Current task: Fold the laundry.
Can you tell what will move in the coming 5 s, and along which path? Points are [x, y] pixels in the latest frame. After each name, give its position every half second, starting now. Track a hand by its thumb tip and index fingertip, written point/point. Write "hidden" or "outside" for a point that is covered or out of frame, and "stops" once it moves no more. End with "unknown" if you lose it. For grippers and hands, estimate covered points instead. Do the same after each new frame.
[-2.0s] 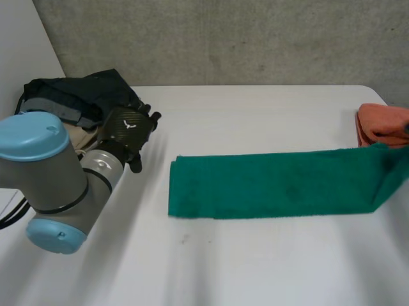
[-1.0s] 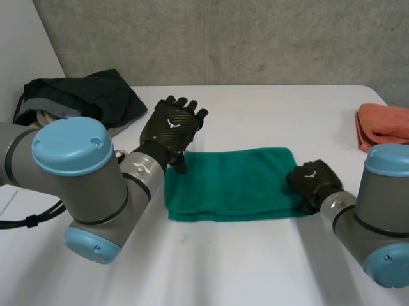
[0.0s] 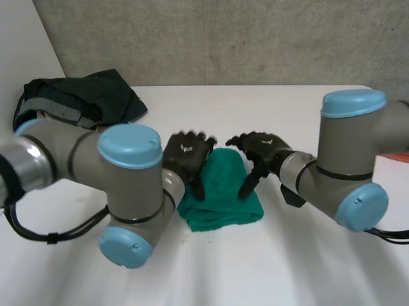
green towel: [215, 190] [215, 190] [215, 190] [215, 172] [303, 129] [390, 107] [391, 121] stops
left robot hand: [200, 198]/[214, 140] [202, 163]/[225, 100] [223, 163]/[266, 99] [234, 161]/[286, 102] [232, 135]/[280, 67] [241, 121]/[286, 39] [249, 106]/[293, 26] [174, 81]/[202, 21] [70, 73]/[86, 39] [80, 34]/[94, 7] [89, 45]/[101, 16]
right robot hand: [243, 195]/[228, 143] [247, 204]/[225, 151] [240, 219]/[216, 168] [237, 193]/[215, 156] outside outside outside outside [320, 164]/[297, 106] [320, 185]/[297, 128] [320, 192]/[297, 135]

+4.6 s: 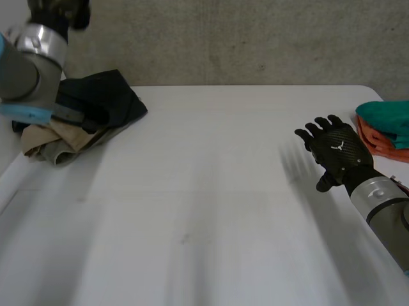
dark navy shorts: [81, 102] [82, 103] [82, 103] [83, 104] [143, 138] [202, 171] [225, 177] [237, 161] [243, 156] [238, 160] [232, 146]
left robot hand: [82, 27]/[96, 0] [90, 49]/[102, 20] [99, 72]/[109, 39] [107, 94]/[115, 59] [127, 110]/[142, 72] [147, 126]/[169, 86] [166, 141]/[183, 113] [190, 161]/[202, 137] [178, 179]/[193, 148] [141, 192]/[159, 155] [133, 153]/[147, 132]
right robot hand: [320, 189]/[297, 132] [320, 193]/[297, 136] [320, 196]/[298, 140] [321, 200]/[298, 143] [313, 215]/[289, 161] [306, 229]/[280, 178] [296, 228]/[278, 191] [298, 153]/[287, 125] [294, 144]/[285, 112] [279, 208]/[271, 167] [281, 176]/[271, 150]

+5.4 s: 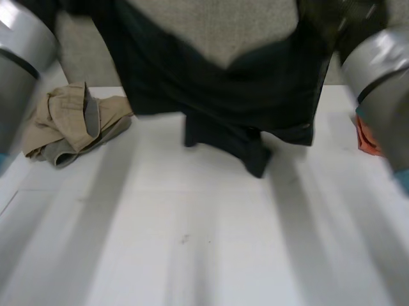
dark navy shorts: [214, 86] [214, 134] [216, 164] [217, 189] [218, 189] [220, 187] [227, 176] [239, 171] [257, 175] [275, 180] [261, 186]
left robot hand: [86, 11]/[102, 0] [61, 0]/[77, 0] [106, 58]/[120, 19] [139, 169]/[156, 103] [147, 251]/[168, 205] [160, 253]/[178, 222] [167, 169]/[181, 136] [174, 125]/[187, 86] [179, 143]/[197, 90] [185, 161]/[206, 94] [215, 157]/[238, 102]
right robot hand: [320, 45]/[303, 19] [336, 0]/[320, 0] [322, 64]/[302, 30] [324, 158]/[294, 102] [328, 208]/[300, 169] [317, 206]/[300, 178] [305, 160]/[290, 130] [308, 138]/[295, 108] [336, 151]/[323, 124] [363, 164]/[351, 140] [327, 168]/[315, 128]

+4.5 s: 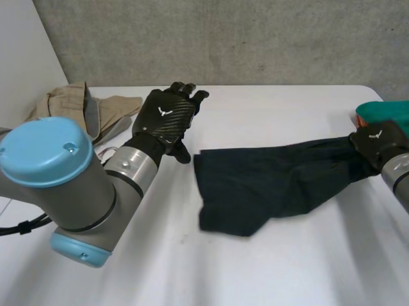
green towel: [391, 121] [391, 121] [391, 121] hidden [391, 121] [391, 121] [391, 121] [391, 124] [390, 127] [390, 129] hidden
dark navy shorts: [275, 180] [261, 186] [248, 193] [244, 193] [239, 194] [290, 133] [356, 57] [375, 62] [382, 89] [387, 110] [387, 110]
khaki shorts: [75, 120] [75, 120] [75, 120] [75, 120] [75, 120] hidden hidden hidden hidden [84, 124] [127, 145]
left robot hand: [185, 161]/[206, 94] [215, 157]/[238, 102] [246, 153]/[269, 110] [223, 184]/[234, 148] [249, 157]/[291, 91] [257, 133]/[308, 51] [257, 113]/[310, 21] [207, 95]/[249, 11] [145, 79]/[173, 5] [105, 72]/[122, 6] [149, 102]/[170, 38]
right robot hand: [363, 164]/[351, 140] [327, 168]/[315, 128] [291, 171]/[279, 117] [280, 193]/[268, 141] [272, 238]/[247, 183] [326, 172]/[303, 128] [395, 75]/[381, 47] [388, 65]/[374, 26] [362, 75]/[345, 20] [341, 89]/[324, 21] [345, 114]/[330, 48]

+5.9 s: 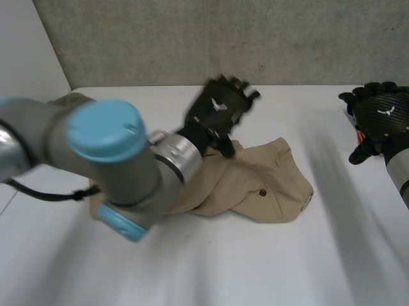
khaki shorts: [203, 182] [203, 182] [199, 82] [203, 123] [207, 165] [206, 173] [214, 116] [248, 162] [238, 42] [231, 94] [229, 159]
left robot hand: [229, 155]/[258, 94] [110, 189]/[126, 136] [121, 69]/[126, 45] [117, 129]/[124, 93] [112, 190]/[121, 141] [120, 207]/[129, 179] [112, 114]/[121, 94] [142, 104]/[152, 87] [138, 34]/[147, 18] [141, 113]/[155, 78] [147, 188]/[163, 147]
right robot hand: [353, 160]/[341, 96] [272, 181]/[238, 129] [268, 50]/[256, 19] [268, 97]/[246, 58] [267, 144]/[236, 97] [235, 161]/[214, 130] [263, 77]/[247, 48] [300, 112]/[285, 89] [318, 45]/[308, 23] [307, 118]/[294, 88] [295, 189]/[279, 156]

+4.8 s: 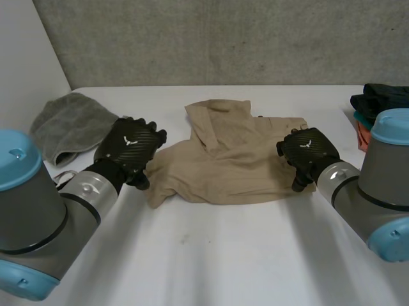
khaki shorts: [229, 159] [230, 159] [230, 161] [230, 164] [217, 19] [220, 145] [218, 194] [216, 233] [215, 228] [218, 222] [222, 215]
left robot hand: [145, 186]/[164, 136] [150, 190]/[161, 163] [144, 166]/[153, 149] [131, 125]/[141, 108] [118, 0]/[125, 0] [139, 200]/[156, 172] [161, 181]/[189, 148] [175, 169]/[206, 136] [152, 189]/[169, 169] [140, 239]/[162, 199] [127, 288]/[155, 229]
right robot hand: [297, 189]/[280, 151] [294, 189]/[277, 163] [304, 163]/[289, 144] [324, 119]/[311, 103] [342, 0]/[332, 0] [298, 172]/[283, 153] [310, 219]/[289, 199] [319, 256]/[295, 236] [317, 252]/[294, 232] [312, 235]/[293, 215] [306, 218]/[292, 198]

